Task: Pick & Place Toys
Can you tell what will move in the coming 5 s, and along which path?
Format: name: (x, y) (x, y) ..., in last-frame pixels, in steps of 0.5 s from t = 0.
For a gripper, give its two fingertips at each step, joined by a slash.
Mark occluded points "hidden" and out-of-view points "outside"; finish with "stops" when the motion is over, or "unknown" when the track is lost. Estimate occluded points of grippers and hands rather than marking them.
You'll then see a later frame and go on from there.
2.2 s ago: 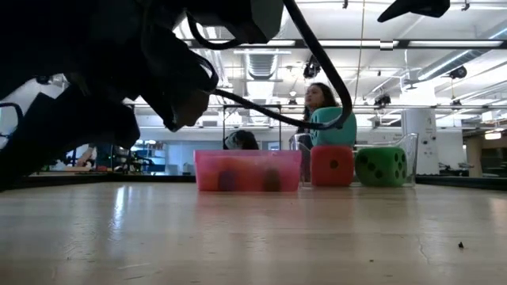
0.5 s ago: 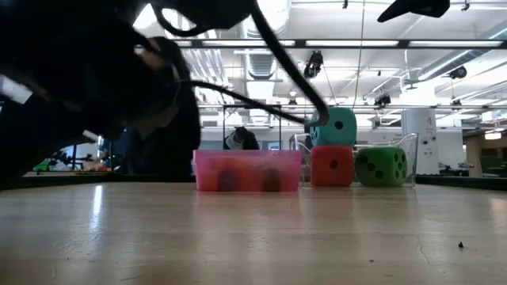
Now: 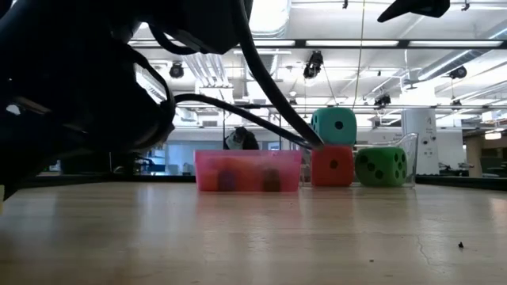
small wooden block: (1, 199) (1, 199) (47, 186) (94, 173) (140, 160) (174, 130) (208, 100) (230, 84) (234, 96) (241, 115) (244, 130)
robot's left gripper: outside outside outside (9, 220)/outside (131, 184)/(123, 179) (220, 139)/(229, 131) (249, 98)/(259, 88) (235, 88)/(246, 78) (232, 99)/(241, 91) (244, 122)/(254, 115) (245, 134)/(255, 128)

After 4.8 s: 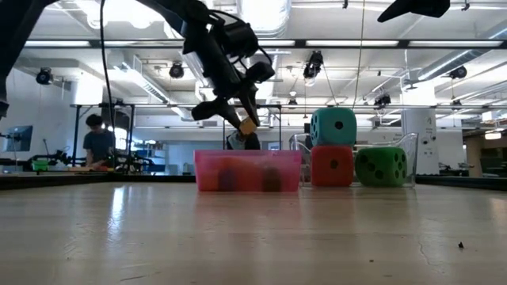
small wooden block: (247, 127) (240, 136) (239, 146) (241, 151) (245, 152) stops
robot's left gripper: (247, 132)/(258, 126) (240, 139)/(251, 134) (238, 155)/(250, 150) (236, 155)/(248, 151) (233, 156)/(255, 147) (232, 156)/(257, 145) (235, 123)/(253, 112) (233, 77)/(237, 73) (221, 49)/(223, 46) (226, 26)/(227, 23) (227, 19)/(227, 15)

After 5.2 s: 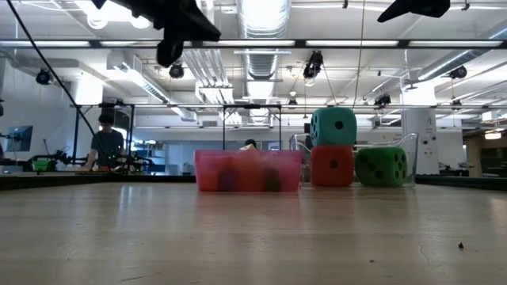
robot's left gripper: (221, 38)/(222, 34) (211, 27)/(210, 23) (176, 51)/(175, 47) (157, 56)/(156, 53) (143, 59)/(141, 55) (129, 53)/(127, 50) (125, 61)/(122, 58) (127, 75)/(124, 73) stops
robot's right gripper: outside/(379, 20) outside/(379, 20) outside/(379, 20) outside/(379, 20) outside/(379, 20) outside/(378, 19) outside/(378, 19) outside/(378, 19) outside/(371, 20) outside/(373, 10) outside/(417, 1)

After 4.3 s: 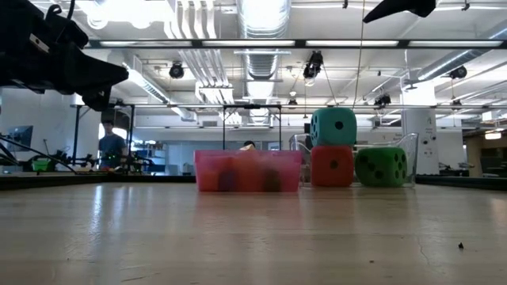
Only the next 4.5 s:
robot's right gripper: outside/(364, 20) outside/(407, 3) outside outside/(421, 16) (439, 9)/(414, 48) (466, 17)/(420, 60) outside/(482, 32) outside/(466, 44) stops

